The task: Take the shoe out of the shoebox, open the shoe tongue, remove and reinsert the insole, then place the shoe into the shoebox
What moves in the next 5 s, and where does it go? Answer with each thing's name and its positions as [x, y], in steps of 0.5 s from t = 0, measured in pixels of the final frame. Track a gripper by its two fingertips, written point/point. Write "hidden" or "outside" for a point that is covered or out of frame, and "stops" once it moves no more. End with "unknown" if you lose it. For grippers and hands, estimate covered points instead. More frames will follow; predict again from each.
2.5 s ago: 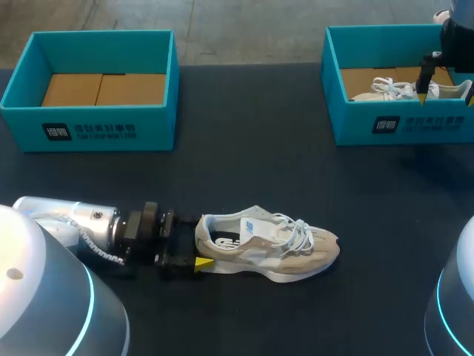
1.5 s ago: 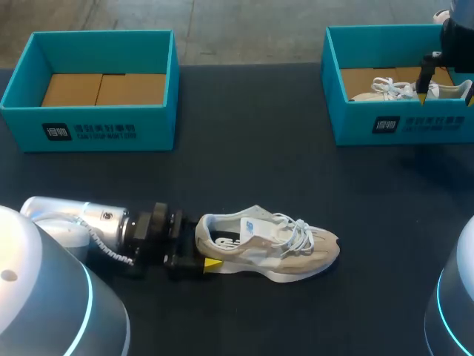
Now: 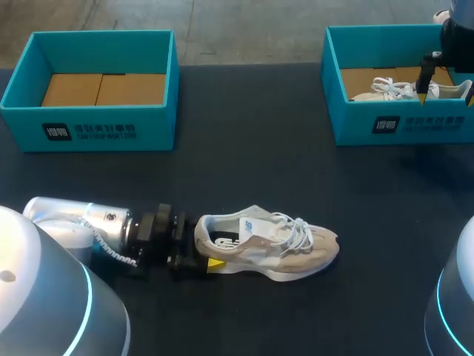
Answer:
robot's right gripper: [424, 103]/[465, 104] [424, 103]/[465, 104] [412, 99]/[454, 102] [373, 114]/[416, 123] [372, 122]/[416, 132] [335, 147]/[379, 156] [295, 174]/[339, 184] [286, 176]/[330, 184] [254, 194]/[298, 195] [237, 212]/[281, 209] [224, 228]/[266, 221]

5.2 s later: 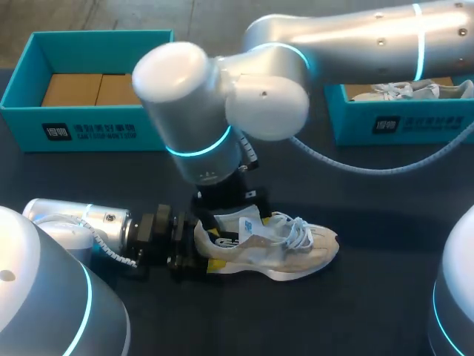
robot's right gripper: [221, 232]/[262, 224] [231, 238]/[270, 224] [237, 240]/[274, 225] [246, 240]/[283, 226] [257, 235]/[295, 222] [252, 237]/[291, 226] [261, 236]/[294, 228] [269, 234]/[296, 229] [275, 231]/[294, 229] [277, 231]/[289, 230] [281, 228]/[284, 228]

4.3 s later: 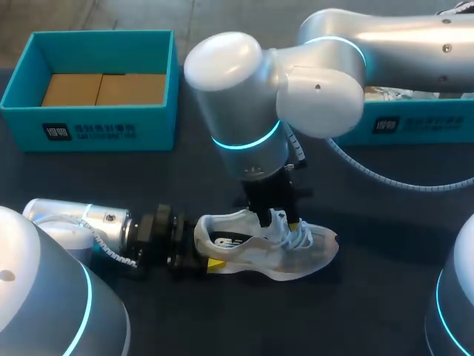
robot's right gripper: [277, 231]/[290, 229] [277, 230]/[287, 229] [289, 231]/[290, 231] [310, 240]/[312, 240] [325, 239]/[327, 240] [327, 236]/[329, 237] [323, 226]/[327, 227] [319, 228]/[345, 235] [304, 206]/[336, 212] [282, 190]/[297, 187] [263, 186]/[263, 186]

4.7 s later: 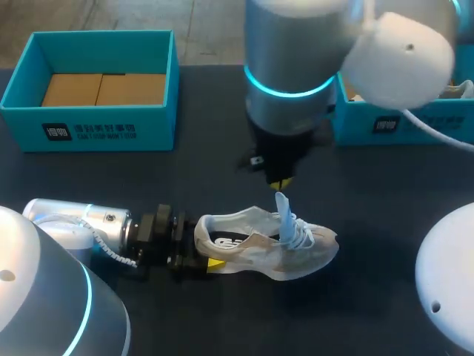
robot's right gripper: [277, 186]/[279, 185] [262, 188]/[262, 188] [242, 190]/[242, 190] [235, 204]/[235, 204] [236, 210]/[236, 210] [228, 222]/[228, 222] [231, 232]/[231, 232] [239, 237]/[239, 237] [249, 242]/[249, 242] [260, 243]/[261, 240] [263, 249]/[266, 237]

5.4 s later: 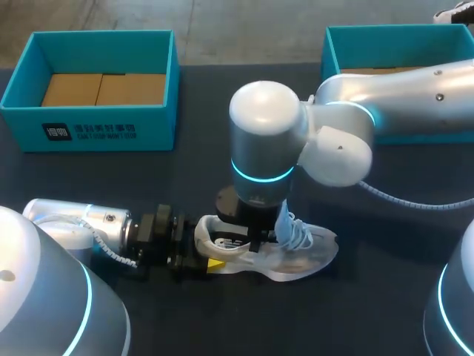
robot's right gripper: [259, 254]/[262, 241] [259, 263]/[261, 253] [259, 261]/[259, 259] [258, 255]/[258, 254] [261, 248]/[261, 246] [265, 246]/[266, 244] [263, 245]/[265, 232] [255, 235]/[257, 224] [248, 234]/[249, 224] [244, 226]/[244, 226] [243, 217]/[243, 217]

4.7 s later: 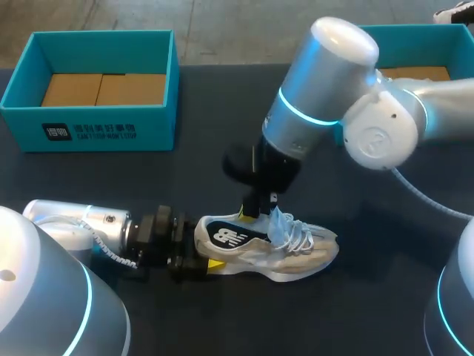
robot's right gripper: [243, 221]/[243, 221] [242, 220]/[242, 214] [239, 228]/[239, 220] [237, 233]/[236, 224] [236, 234]/[236, 231] [234, 230]/[234, 230] [238, 231]/[237, 231] [235, 232]/[235, 231] [233, 231]/[233, 230] [238, 234]/[236, 231] [239, 237]/[235, 227]

